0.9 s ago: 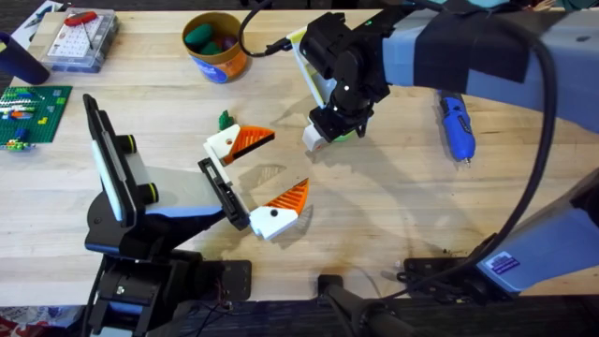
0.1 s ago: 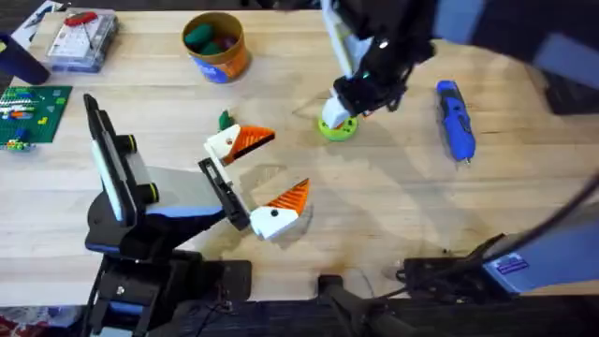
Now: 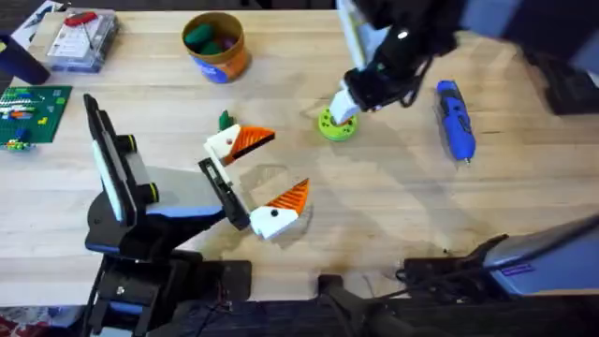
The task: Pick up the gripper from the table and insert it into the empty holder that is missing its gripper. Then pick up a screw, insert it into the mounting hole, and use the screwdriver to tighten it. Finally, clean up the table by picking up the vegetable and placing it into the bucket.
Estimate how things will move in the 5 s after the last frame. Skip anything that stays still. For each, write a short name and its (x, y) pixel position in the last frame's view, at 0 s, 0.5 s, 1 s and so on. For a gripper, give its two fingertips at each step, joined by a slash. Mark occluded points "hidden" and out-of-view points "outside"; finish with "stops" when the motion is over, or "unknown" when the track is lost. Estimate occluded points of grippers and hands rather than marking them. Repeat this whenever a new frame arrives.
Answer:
robot's right gripper: (349, 120)/(372, 110) (366, 125)/(390, 116) (363, 128)/(387, 121) (355, 121)/(378, 114) (350, 132)/(371, 125) (345, 123)/(365, 115) (343, 124)/(364, 117) (344, 127)/(364, 120) (349, 125)/(359, 122) (354, 123)/(354, 123) (354, 123)/(354, 123)

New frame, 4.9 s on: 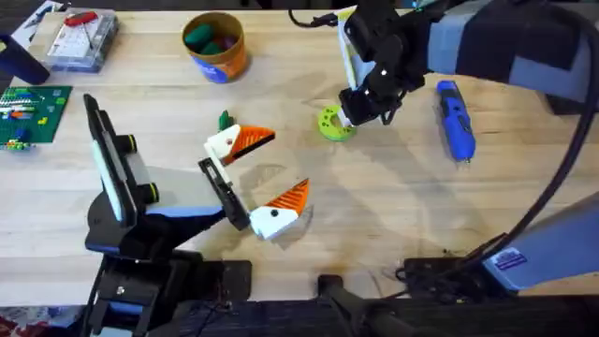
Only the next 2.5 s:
small black screw: hidden hidden hidden (365, 62) (324, 66) (283, 70)
robot's right gripper: (354, 123)/(354, 123) (359, 109)/(359, 109) (377, 58)/(377, 58) (373, 56)/(373, 56) (339, 68)/(339, 68) (292, 59)/(292, 59)

